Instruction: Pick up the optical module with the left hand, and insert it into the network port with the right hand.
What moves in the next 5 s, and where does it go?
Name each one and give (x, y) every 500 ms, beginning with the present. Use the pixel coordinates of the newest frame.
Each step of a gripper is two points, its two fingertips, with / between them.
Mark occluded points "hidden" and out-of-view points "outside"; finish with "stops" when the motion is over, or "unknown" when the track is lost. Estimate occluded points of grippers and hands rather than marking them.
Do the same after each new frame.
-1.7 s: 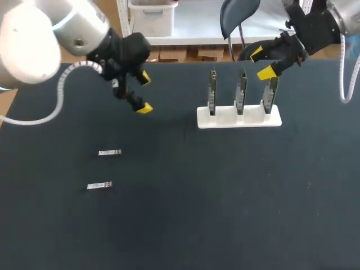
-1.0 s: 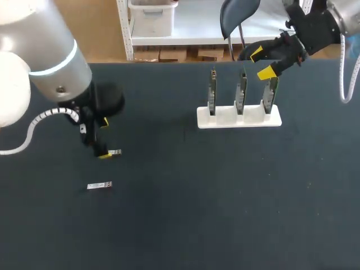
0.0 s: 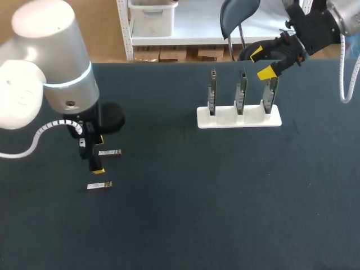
small silver optical module: (110, 152) (110, 152) (110, 152) (111, 145) (120, 108) (128, 72) (149, 32) (202, 16) (228, 22) (238, 28) (243, 34)
robot's left gripper: (99, 144)/(100, 171) (100, 144)/(100, 170) (100, 146)/(100, 171) (101, 148)/(101, 168) (103, 157)/(103, 160) (112, 118)/(113, 121) (142, 35)/(145, 38) (203, 20)/(205, 23) (225, 32)/(226, 35) (237, 37)/(238, 40) (242, 45)/(242, 48)

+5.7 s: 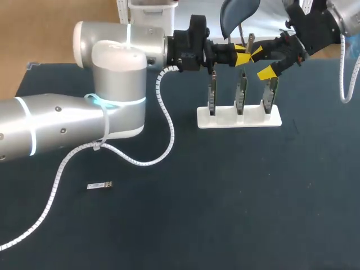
robot's left gripper: (247, 54)/(248, 56) (247, 54)/(248, 57) (247, 57)/(247, 60) (246, 59)/(247, 62) (246, 59)/(246, 62) (246, 59)/(246, 62) (246, 59)/(246, 62) (246, 59)/(246, 62) (246, 59)/(246, 62) (245, 59)/(246, 62) (245, 55)/(247, 65)
robot's right gripper: (259, 76)/(253, 60) (259, 76)/(253, 60) (259, 76)/(253, 60) (259, 76)/(253, 60) (259, 75)/(252, 59) (260, 64)/(254, 46) (255, 55)/(249, 37) (250, 53)/(244, 35) (249, 51)/(243, 36) (246, 45)/(245, 42) (246, 45)/(245, 42)

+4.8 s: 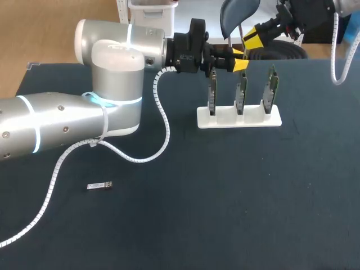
small silver optical module: (247, 51) (247, 51) (248, 51) (249, 52) (249, 54) (249, 56) (247, 62) stops
robot's left gripper: (245, 58)/(246, 63) (242, 52)/(246, 70) (237, 55)/(243, 74) (234, 65)/(239, 83) (231, 66)/(236, 83) stops
robot's right gripper: (246, 45)/(245, 42) (246, 44)/(245, 41) (247, 44)/(246, 41) (248, 45)/(247, 42) (248, 46)/(247, 43) (247, 50)/(246, 47) (245, 56)/(244, 53) (244, 59)/(243, 56) stops

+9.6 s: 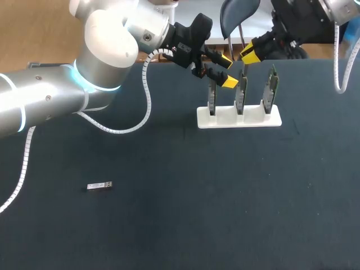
robot's right gripper: (244, 60)/(243, 57) (244, 58)/(243, 54) (244, 60)/(243, 56) (243, 58)/(242, 54) (244, 60)/(243, 56) (243, 59)/(242, 56) (243, 60)/(242, 57) (243, 59)/(242, 56) (244, 62)/(243, 59) (244, 65)/(243, 58) (257, 63)/(251, 42)

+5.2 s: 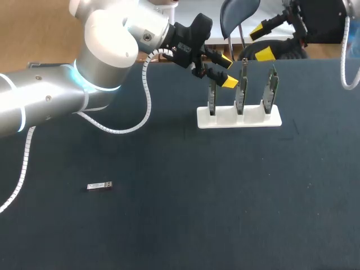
small silver optical module: (244, 69) (244, 69) (244, 69) (244, 75) (243, 79) stops
robot's left gripper: (230, 66)/(235, 83) (230, 66)/(235, 83) (230, 66)/(235, 83) (230, 66)/(235, 83) (230, 66)/(235, 83) (230, 66)/(235, 83) (230, 66)/(235, 83) (230, 66)/(235, 83) (230, 66)/(235, 83) (230, 66)/(235, 83) (229, 34)/(234, 56)
robot's right gripper: (257, 57)/(251, 38) (248, 50)/(247, 46) (243, 56)/(243, 56) (242, 62)/(242, 62) (242, 68)/(242, 68) (243, 60)/(243, 60) (275, 53)/(275, 53) (287, 61)/(287, 60) (288, 64)/(288, 64) (290, 71)/(285, 59) (292, 74)/(284, 55)

